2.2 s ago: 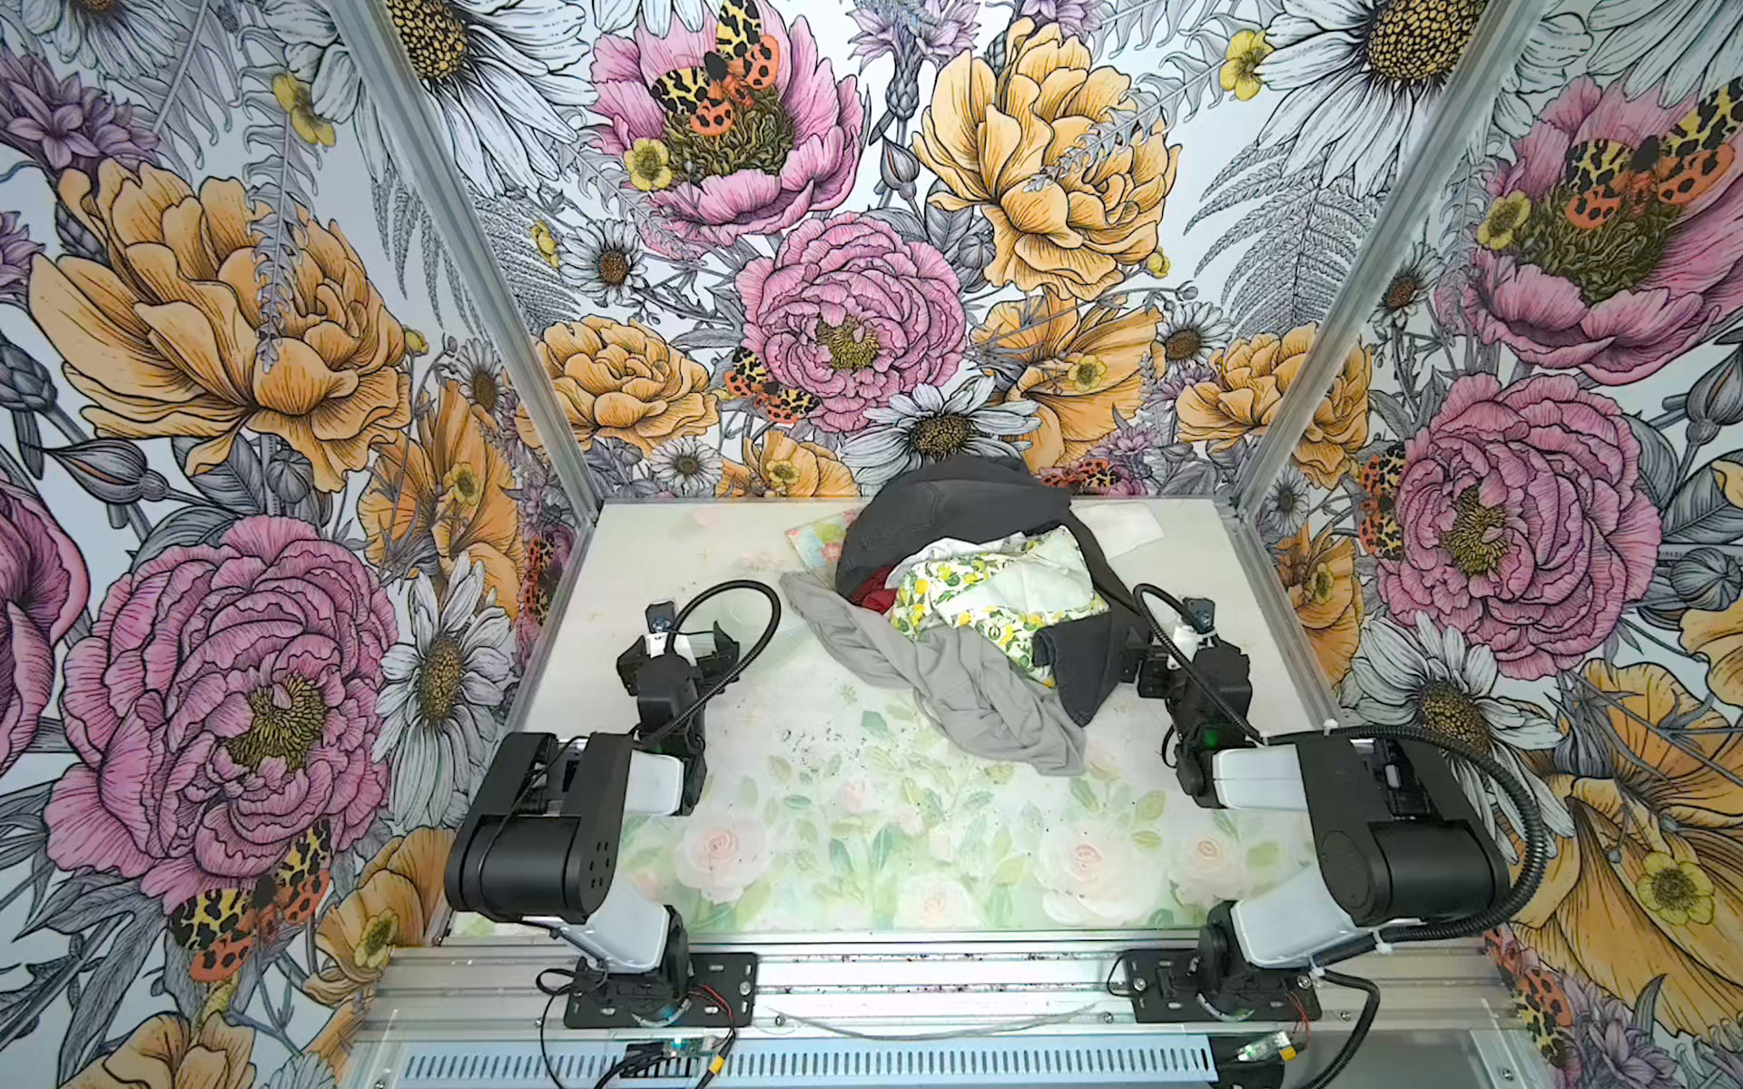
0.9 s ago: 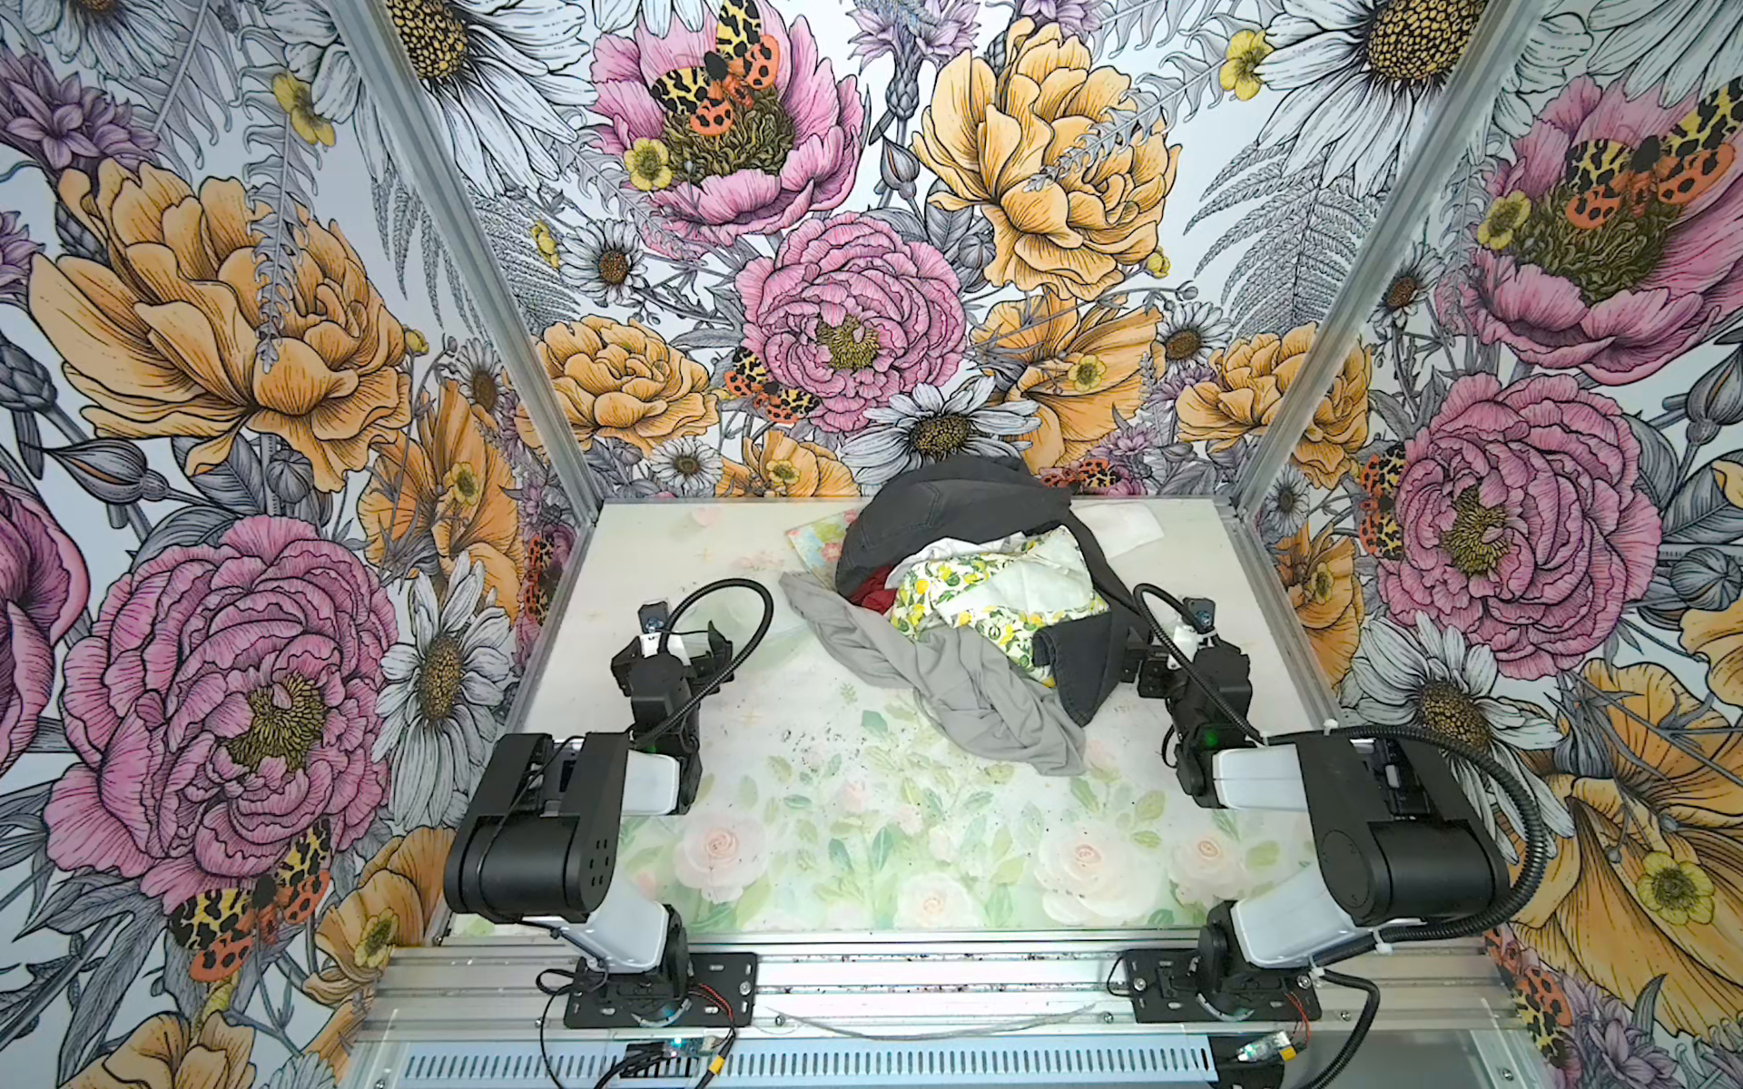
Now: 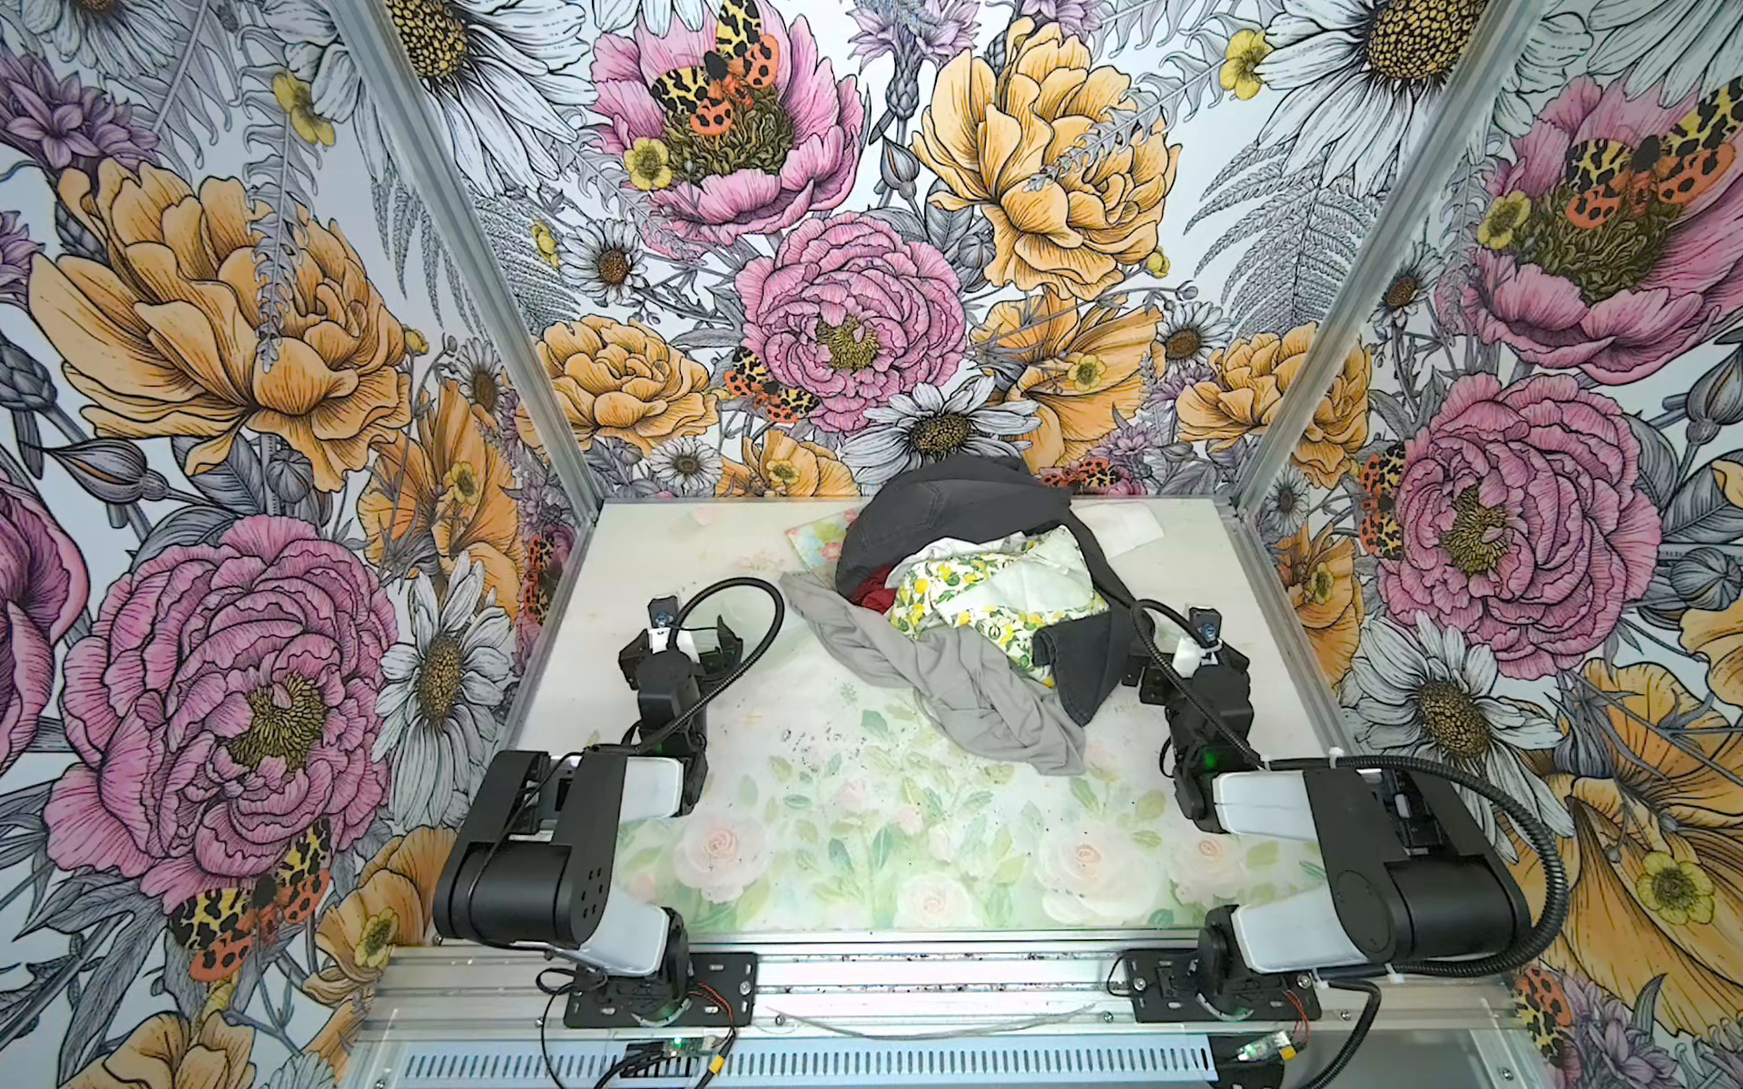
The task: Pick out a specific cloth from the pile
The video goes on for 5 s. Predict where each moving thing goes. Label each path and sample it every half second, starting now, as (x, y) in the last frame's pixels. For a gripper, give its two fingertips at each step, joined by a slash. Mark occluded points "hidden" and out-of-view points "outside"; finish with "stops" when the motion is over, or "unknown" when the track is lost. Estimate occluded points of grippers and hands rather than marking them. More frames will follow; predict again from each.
left gripper: (648, 629)/(722, 618) (702, 572)/(770, 560) (787, 570)/(824, 561) (843, 601)/(877, 574) (853, 623)/(888, 585) stops
right gripper: (1141, 656)/(1212, 648) (1156, 643)/(1216, 629) (1107, 626)/(1129, 585) (1012, 652)/(1054, 632) (991, 672)/(1040, 648) (981, 684)/(1034, 658) stops

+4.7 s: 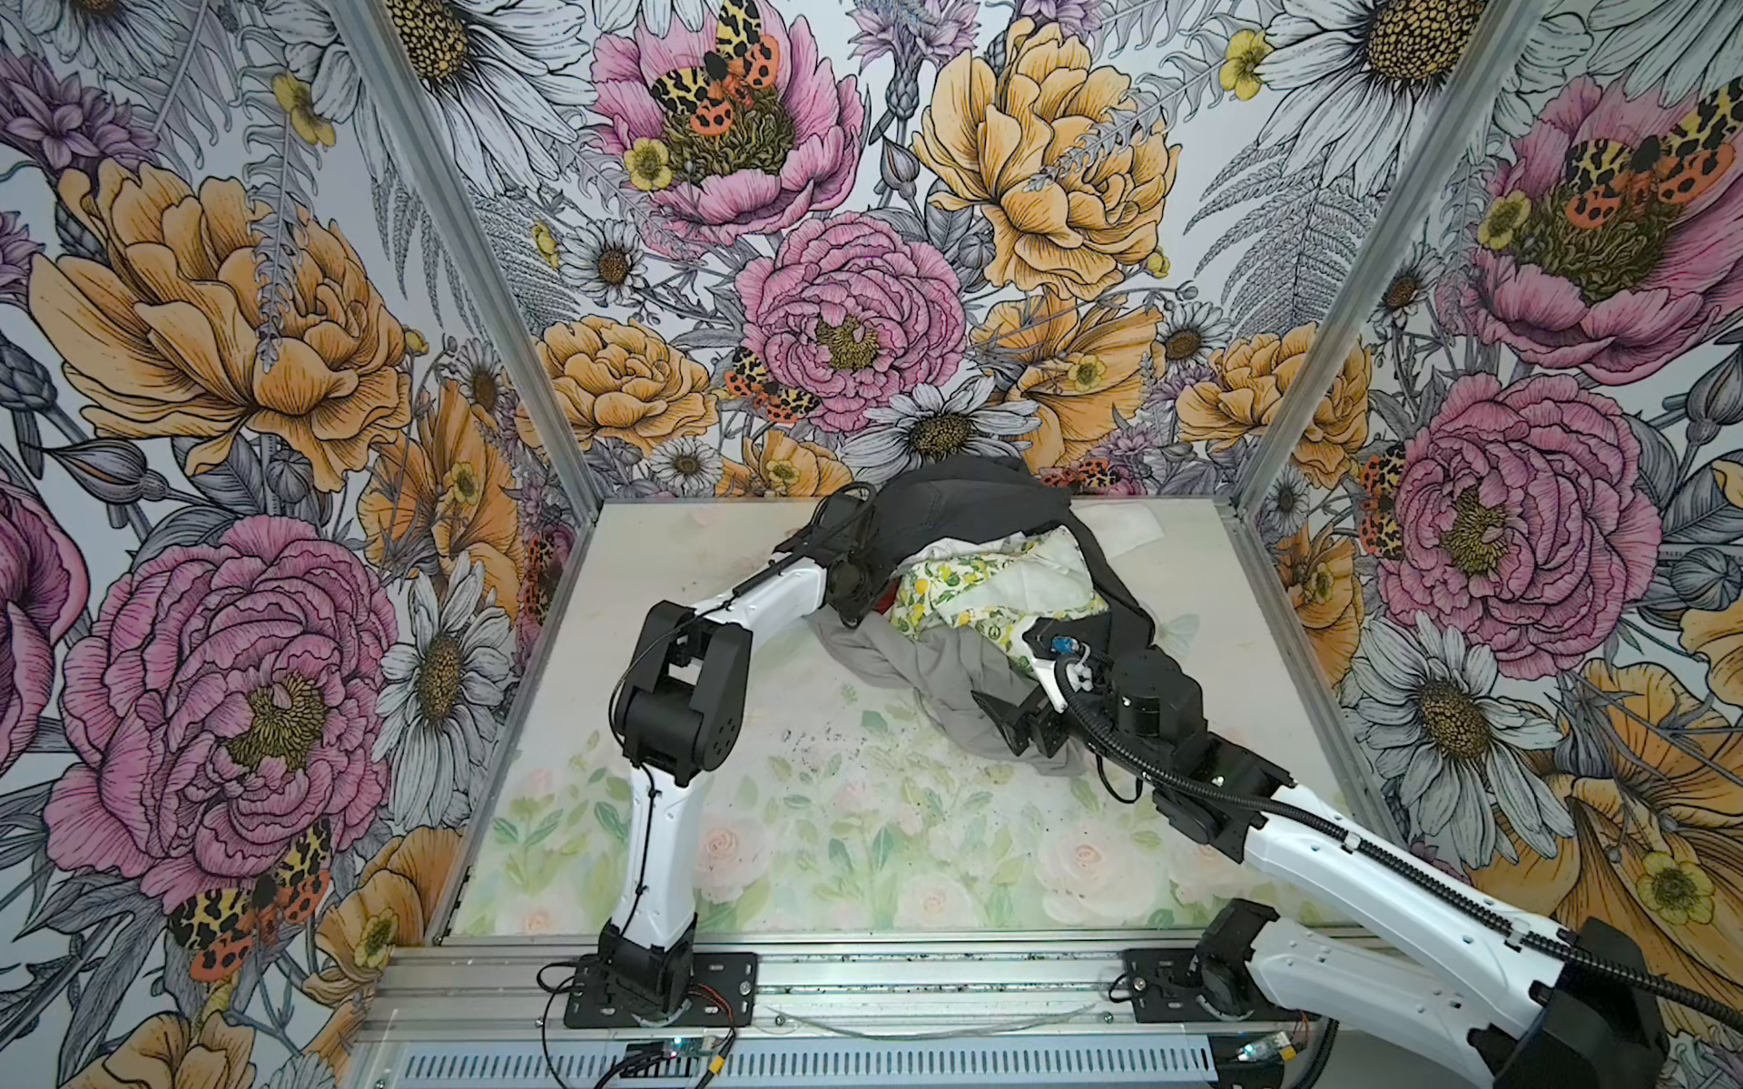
red cloth: (877, 585) (877, 585) (877, 585) (879, 585) (882, 572) (887, 554) (883, 544) (878, 538) (873, 538) (875, 538) (885, 522)
left gripper: (855, 623)/(888, 588) (858, 621)/(888, 588) (877, 604)/(885, 596) (875, 588)/(883, 580) (874, 555)/(882, 549) (881, 514)/(889, 509) (880, 495)/(889, 489) (878, 482)/(886, 474) (871, 487)/(881, 474) (840, 516)/(852, 485) (829, 532)/(832, 489)
right gripper: (972, 694)/(1029, 667) (972, 694)/(1029, 667) (972, 694)/(1029, 667) (975, 692)/(1032, 665) (977, 687)/(1034, 662) (980, 680)/(1035, 657) (945, 640)/(994, 616) (901, 592)/(943, 566) (882, 535)/(907, 517) (900, 495)/(910, 487) (919, 461)/(927, 453)

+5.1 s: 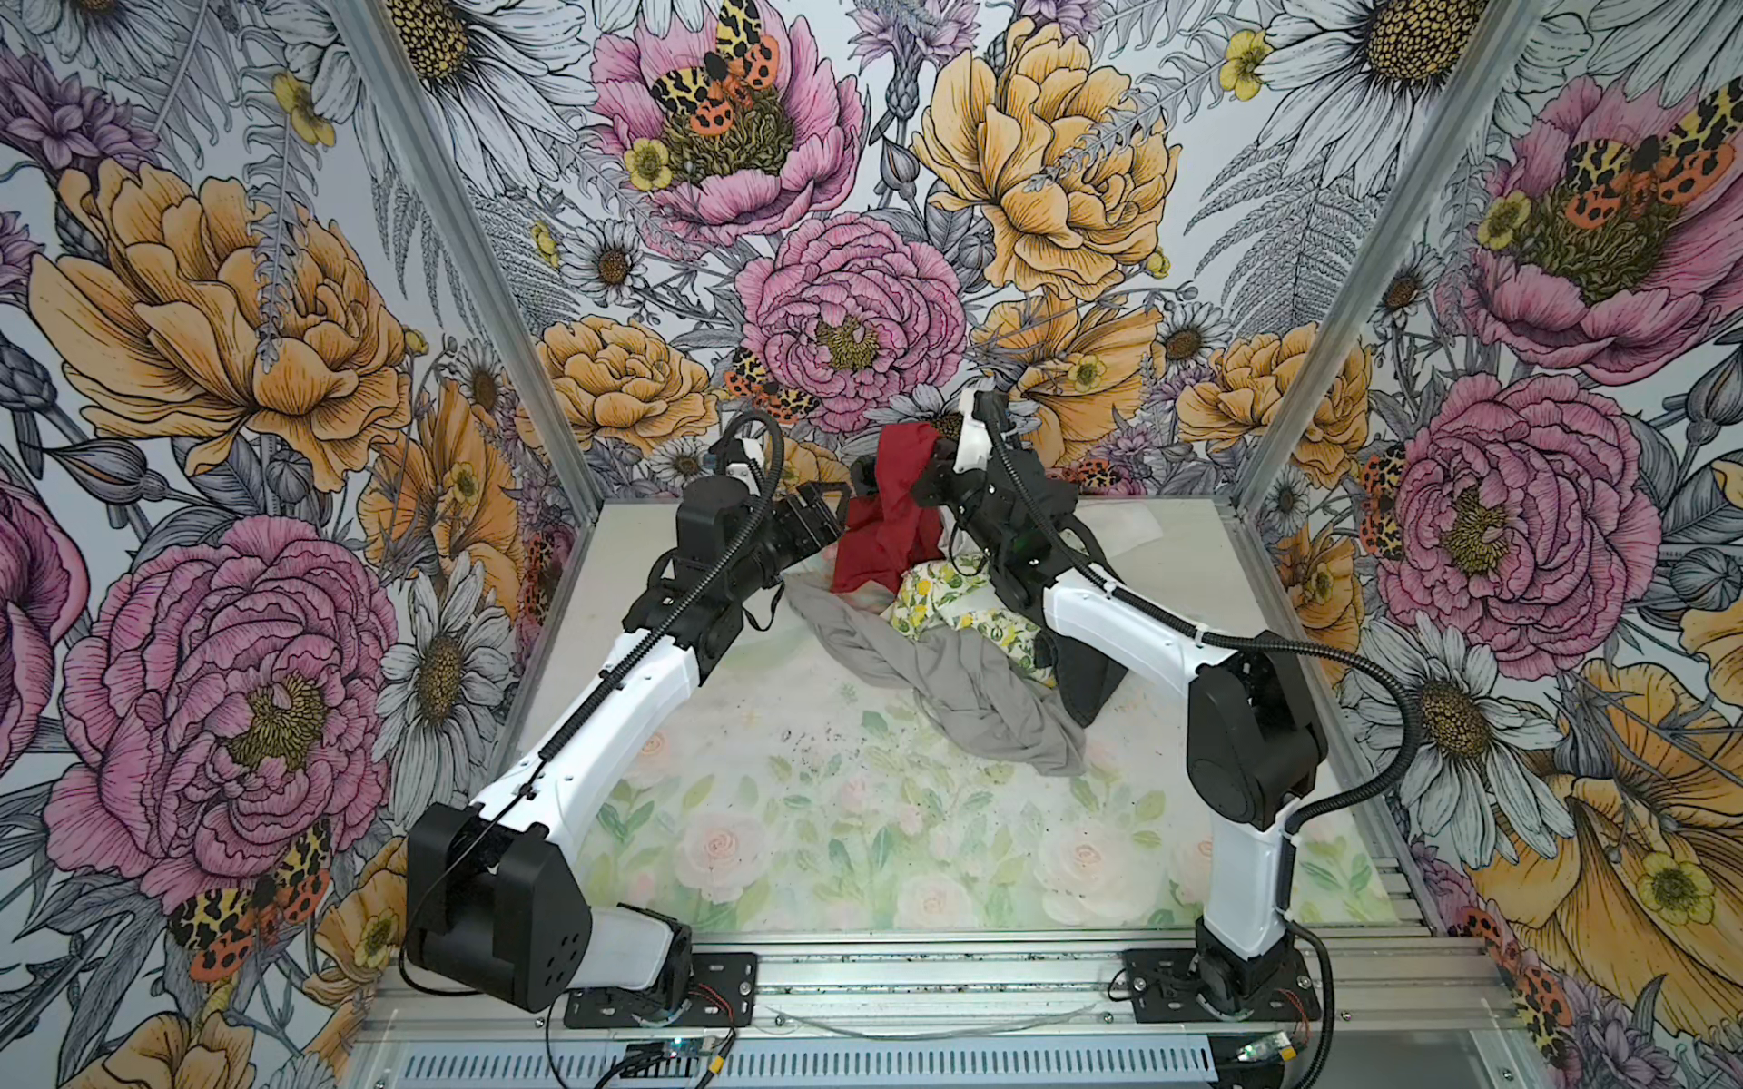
red cloth: (888, 517) (910, 481) (927, 470) (902, 495) (850, 515) (754, 528) (692, 556) (678, 604) (665, 652) (658, 685) (662, 694)
left gripper: (831, 534)/(831, 490) (892, 581)/(898, 540) (935, 565)/(950, 528) (897, 520)/(908, 501) (829, 481)/(837, 474) (716, 453)/(724, 446) (646, 460)/(655, 454) (642, 519)/(650, 513) (637, 579)/(646, 572) (637, 628)/(646, 619) (641, 659)/(652, 649)
right gripper: (923, 452)/(931, 444) (946, 414)/(954, 405) (969, 426)/(981, 410) (968, 485)/(982, 445) (953, 533)/(977, 483) (919, 564)/(962, 527) (904, 591)/(959, 561) (919, 611)/(975, 581) (934, 631)/(990, 601) (943, 645)/(1000, 615) (945, 651)/(1002, 619)

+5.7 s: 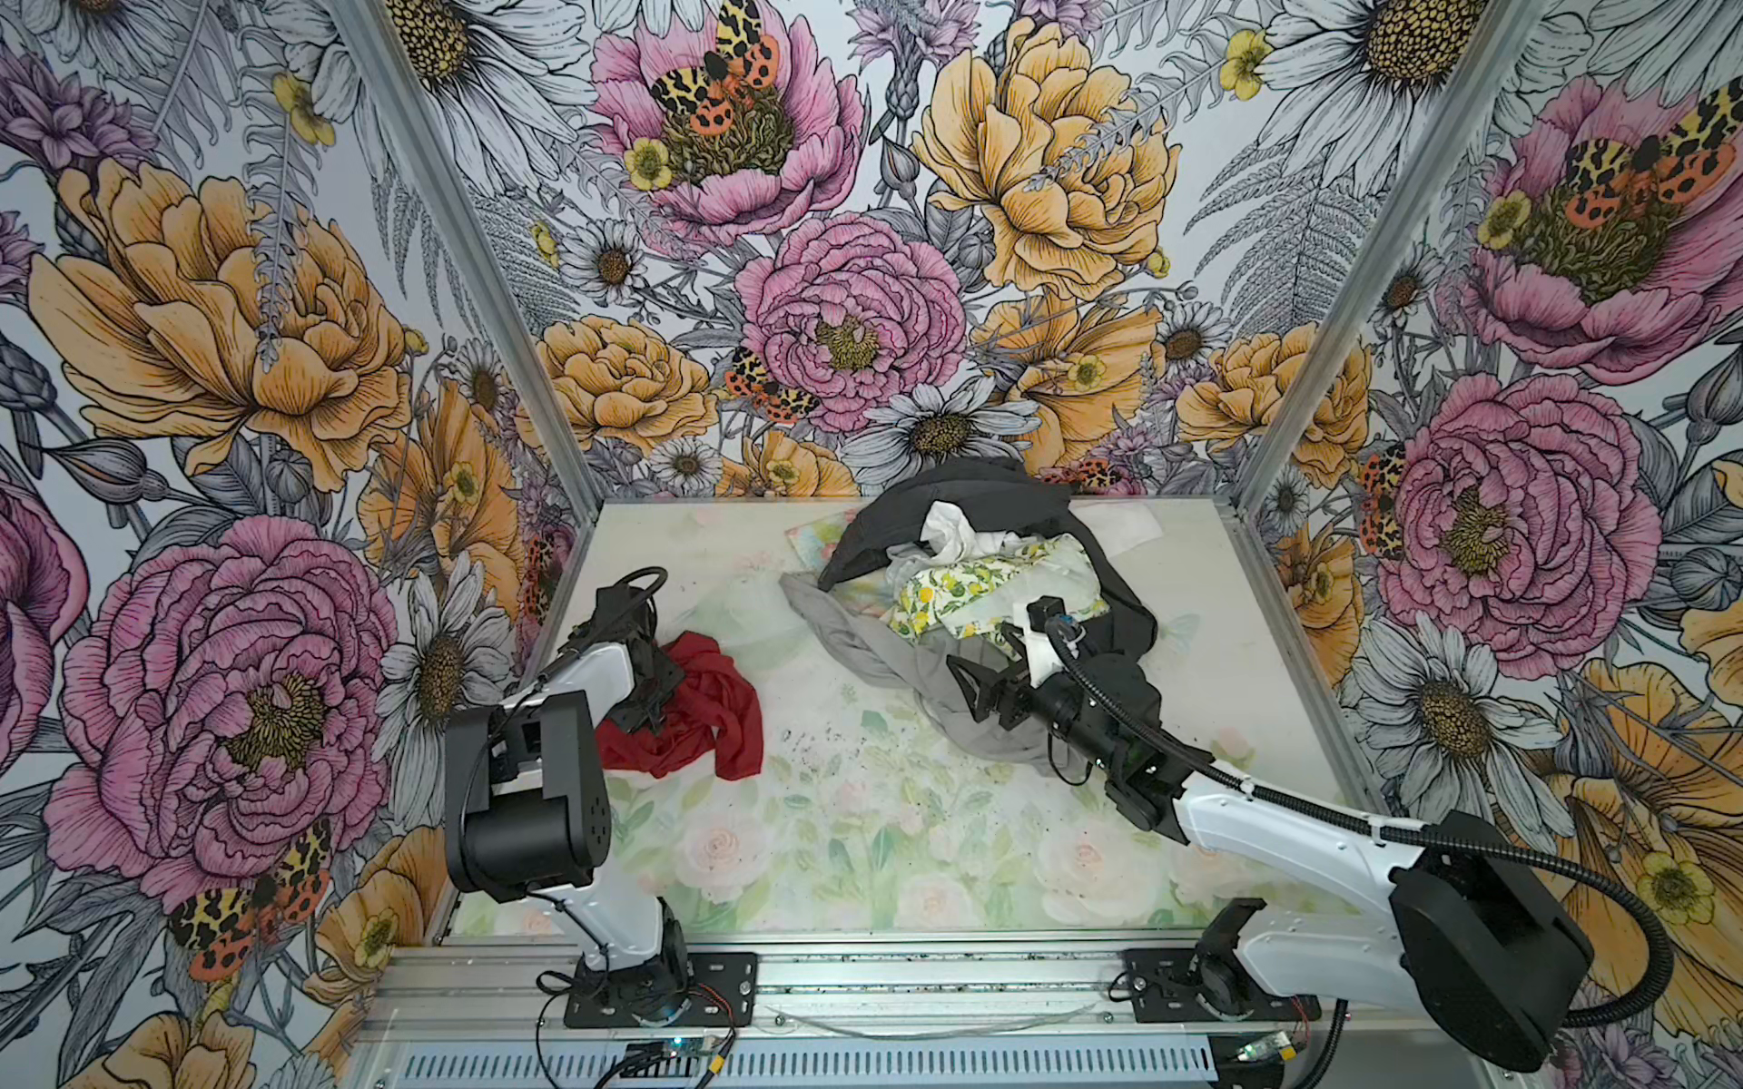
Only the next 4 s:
left gripper: (648, 702)/(662, 692) (624, 713)/(662, 670) (637, 702)/(686, 648) (650, 613)/(716, 589) (648, 599)/(722, 587) (647, 627)/(722, 616) stops
right gripper: (948, 659)/(1005, 626) (948, 659)/(1005, 626) (948, 656)/(1005, 623) (1004, 648)/(1035, 603) (1092, 653)/(1133, 621) (1147, 665)/(1215, 654) (1147, 674)/(1215, 664) (1139, 668)/(1207, 660) (1141, 648)/(1209, 640)

